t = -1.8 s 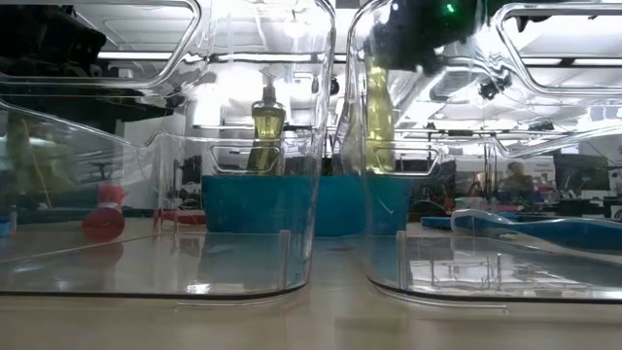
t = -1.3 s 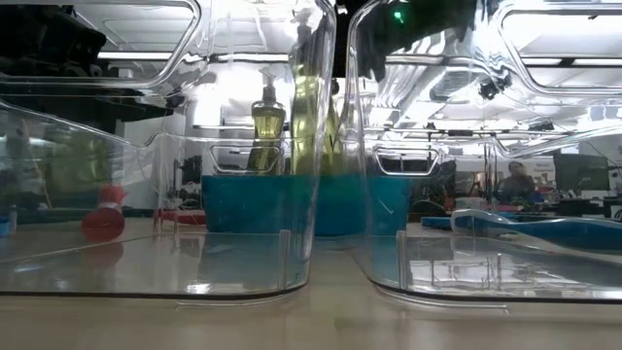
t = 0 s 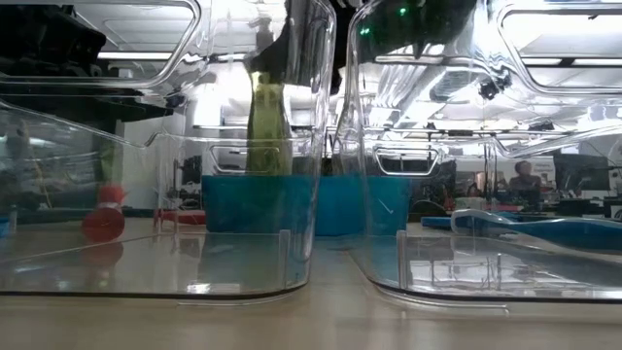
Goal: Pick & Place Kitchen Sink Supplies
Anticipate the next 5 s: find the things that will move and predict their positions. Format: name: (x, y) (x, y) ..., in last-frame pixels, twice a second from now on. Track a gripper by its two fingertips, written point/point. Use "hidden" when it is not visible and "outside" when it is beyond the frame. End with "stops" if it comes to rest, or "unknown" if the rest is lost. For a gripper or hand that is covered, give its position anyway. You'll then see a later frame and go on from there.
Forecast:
yellow-green soap bottle: (267, 116) (249, 129) (248, 139) (249, 142) stops
robot's right gripper: (252, 63)/(266, 74) (234, 75)/(250, 85) (233, 88)/(249, 98) (232, 92)/(249, 101) (233, 95)/(251, 104) (235, 100)/(256, 110) (226, 93)/(252, 108) (241, 107)/(265, 117) (290, 96)/(308, 108) (345, 46)/(360, 72) (430, 10)/(444, 63)

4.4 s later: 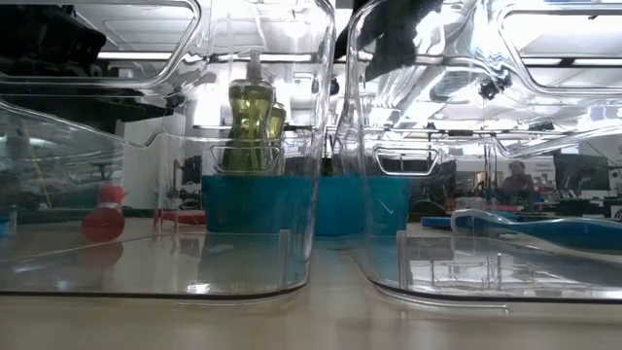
robot's right gripper: (334, 57)/(350, 80) (414, 15)/(426, 62) outside/(490, 37) outside/(563, 25) outside/(617, 36) outside outside outside outside outside outside

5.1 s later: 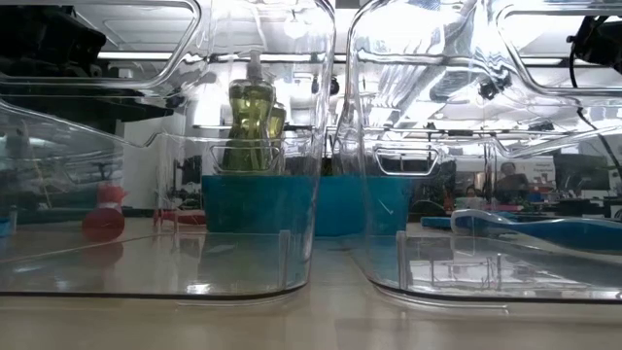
yellow-green soap bottle: hidden hidden hidden hidden hidden hidden hidden (613, 39) (558, 26) (493, 26) (430, 37)

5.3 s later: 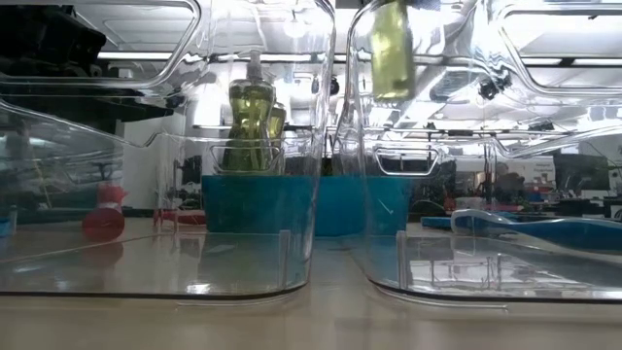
yellow-green soap bottle: (393, 44) (354, 78) (342, 110) (344, 133) (340, 138) (335, 144) (332, 147) (334, 146) (338, 146) stops
robot's right gripper: outside/(361, 4) (320, 45)/(331, 57) (318, 69)/(331, 78) (322, 90)/(334, 100) (298, 95)/(309, 107) (296, 106)/(308, 116) (298, 111)/(308, 122) (296, 102)/(309, 119) (331, 86)/(340, 106) (411, 81)/(414, 111) (447, 111)/(463, 137)

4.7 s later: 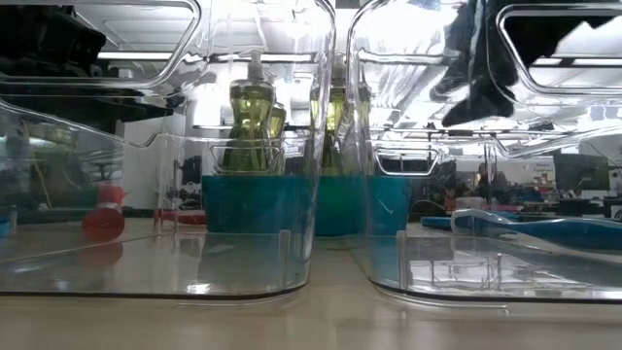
robot's right gripper: (438, 93)/(443, 124) (450, 127)/(473, 149) (463, 154)/(502, 170) (480, 182)/(517, 183) (451, 212)/(482, 208) (442, 217)/(470, 212) (440, 222)/(477, 221) (441, 230)/(480, 231) (454, 232)/(483, 231) (460, 234)/(483, 232) (469, 229)/(486, 228)

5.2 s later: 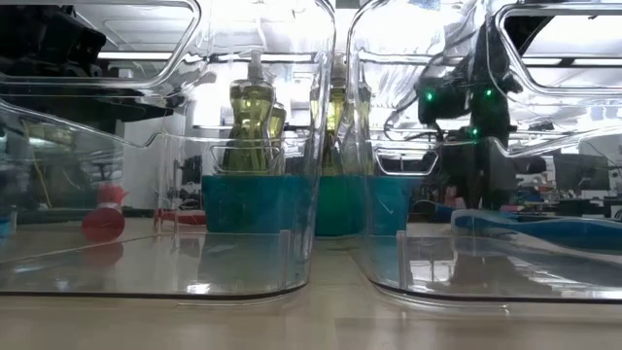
blue sponge: (465, 212) (471, 176) (473, 124) (467, 102) (455, 112) (443, 131) (432, 154) (431, 191) (447, 207) (464, 223) (477, 236)
clear plastic bin: (491, 156) (491, 156) (491, 156) (491, 156) (491, 156) (491, 156) (494, 156) (505, 157) stops
robot's right gripper: (472, 219)/(487, 219) (466, 172)/(481, 178) (474, 125)/(485, 138) (469, 94)/(479, 113) (453, 104)/(470, 125) (437, 102)/(458, 122) (443, 168)/(446, 179) (441, 193)/(437, 198) (442, 168)/(436, 181) (443, 121)/(431, 151) (509, 25)/(510, 76)

